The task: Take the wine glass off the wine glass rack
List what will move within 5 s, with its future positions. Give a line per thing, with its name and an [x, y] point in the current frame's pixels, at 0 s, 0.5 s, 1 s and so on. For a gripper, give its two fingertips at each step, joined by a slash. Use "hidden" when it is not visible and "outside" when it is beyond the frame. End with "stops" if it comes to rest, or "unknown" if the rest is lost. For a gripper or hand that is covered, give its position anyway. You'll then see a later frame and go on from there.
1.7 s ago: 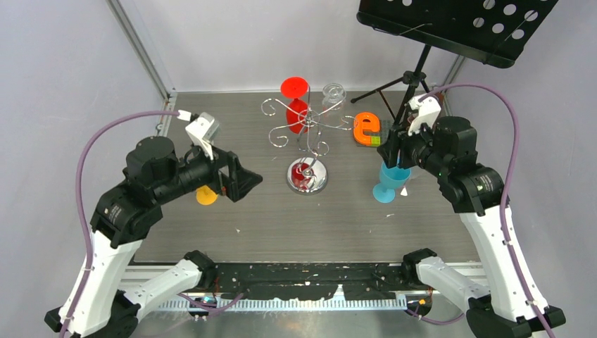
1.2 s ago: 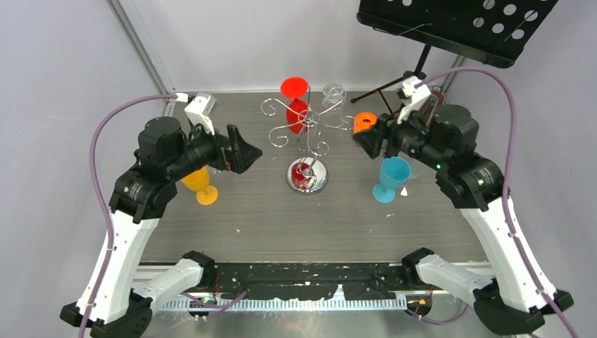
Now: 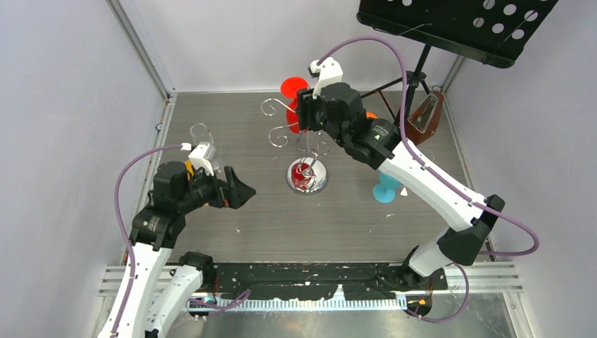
clear patterned wine glass: hidden [333, 99] [333, 99] [332, 99] [331, 100] [328, 106] [325, 114] [325, 119] stops
chrome wire glass rack: [307, 145] [307, 145] [307, 145] [307, 146] [307, 146] [308, 153] [310, 161] [313, 166] stops
red plastic wine glass: [296, 105] [296, 105] [296, 105] [294, 106] [293, 108] [289, 118] [286, 131] [288, 137] stops
robot's left gripper: [232, 186]/[255, 189] [231, 188]/[254, 193] [231, 189]/[254, 194] [231, 189]/[254, 194] [231, 191]/[254, 196] [229, 187]/[251, 192] [222, 181]/[246, 188] [223, 173]/[245, 178] [233, 154]/[254, 155] [244, 142]/[262, 140] [252, 136]/[268, 133]
robot's right gripper: [297, 110]/[314, 105] [298, 107]/[312, 104] [300, 111]/[311, 109] [303, 109]/[310, 108] [308, 110]/[311, 110] [306, 119]/[309, 118] [308, 132]/[311, 130] [316, 141]/[319, 139] [315, 141]/[320, 138] [316, 131]/[334, 118] [337, 93]/[359, 86]

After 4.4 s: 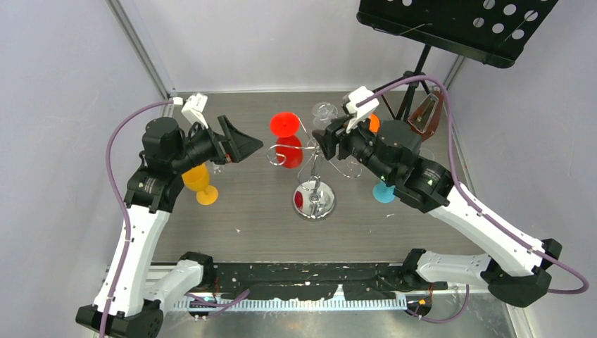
robot's left gripper: [242, 143]/[261, 142] [251, 137]/[267, 133] [258, 137]/[273, 132] [261, 137]/[275, 132] stops
robot's right gripper: [314, 132]/[332, 120] [335, 97]/[357, 89] [327, 103]/[343, 100] [326, 105]/[339, 105] [323, 107]/[335, 108] [322, 107]/[334, 109] [320, 104]/[331, 107] [315, 108]/[323, 111] stops

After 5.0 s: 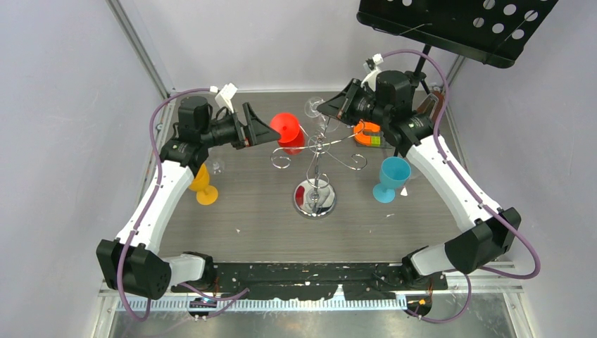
clear patterned wine glass: [320, 113] [321, 112] [323, 110] [327, 112] [332, 114] stops
robot's right gripper: [319, 109]/[320, 110] [321, 107]/[321, 107] [324, 104]/[324, 105] [330, 105]/[330, 106] stops

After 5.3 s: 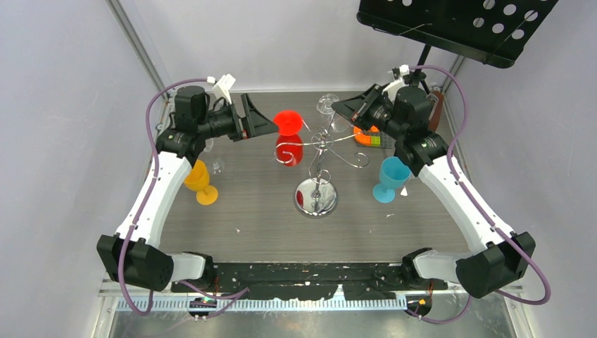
clear patterned wine glass: [333, 112] [332, 110] [329, 111] [326, 112] [326, 113] [325, 114] [322, 117] [316, 119] [309, 117] [304, 111] [302, 97]
robot's right gripper: [333, 107]/[334, 107] [331, 106]/[332, 106] [328, 109]/[329, 109] [327, 111]/[327, 111] [326, 111]/[327, 111] [326, 112]/[326, 112] [323, 115]/[324, 115] [317, 112]/[318, 113] [313, 112]/[314, 112] [304, 104]/[305, 105] [301, 89]/[302, 90]

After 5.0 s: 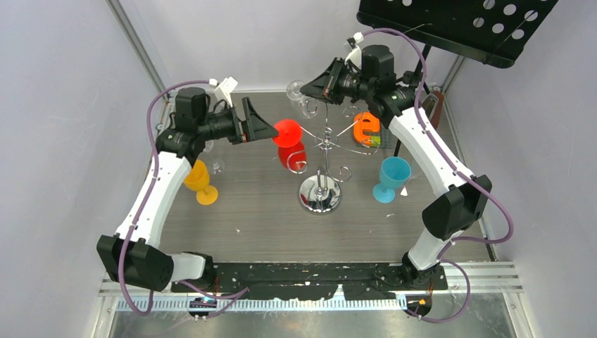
clear patterned wine glass: [302, 98] [299, 76] [307, 77] [289, 117] [291, 164] [282, 172] [273, 173] [263, 173] [257, 175] [260, 172] [263, 172]
robot's left gripper: [262, 135]/[277, 132] [250, 123]/[267, 123] [245, 128]/[261, 130] [242, 154]/[254, 161] [247, 177]/[250, 180] [253, 192]/[253, 191] [258, 196]/[257, 194] [260, 193]/[259, 190] [262, 190]/[261, 189] [266, 191]/[265, 189] [267, 187]/[267, 187]
robot's right gripper: [302, 91]/[302, 92] [299, 71]/[300, 72] [311, 81]/[312, 80] [297, 129]/[298, 128] [304, 186]/[304, 184] [292, 204]/[292, 202] [278, 199]/[278, 198] [272, 199]/[272, 198] [266, 203]/[266, 201] [265, 200]/[266, 198] [268, 197]/[268, 195]

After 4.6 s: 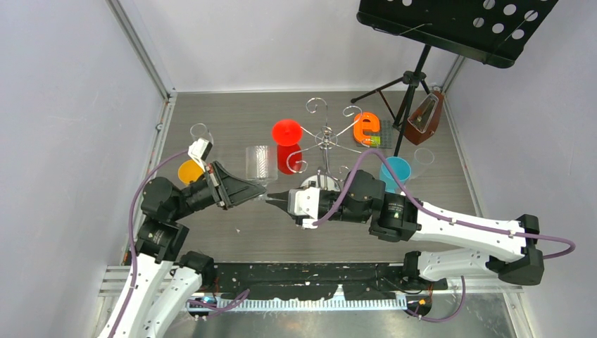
clear patterned wine glass: [261, 171] [264, 172] [266, 174] [270, 184] [268, 203] [266, 222] [265, 234] [265, 233] [263, 235] [265, 237] [283, 246]
robot's left gripper: [266, 188]/[266, 187] [268, 188]/[268, 188] [269, 191]/[269, 191] [270, 202]/[270, 202] [265, 218]/[265, 218] [258, 244]/[258, 244] [256, 246]/[256, 246] [257, 245]/[257, 245] [257, 245]/[257, 246] [256, 246]/[257, 249] [258, 225]/[262, 245]
robot's right gripper: [267, 198]/[267, 197] [268, 197]/[268, 196] [272, 203]/[273, 190] [285, 200]/[287, 182] [294, 203]/[297, 178] [297, 219]/[295, 196] [290, 239]/[285, 218] [281, 246]/[275, 228] [276, 243]/[275, 241] [276, 245]/[275, 243] [295, 252]/[294, 250]

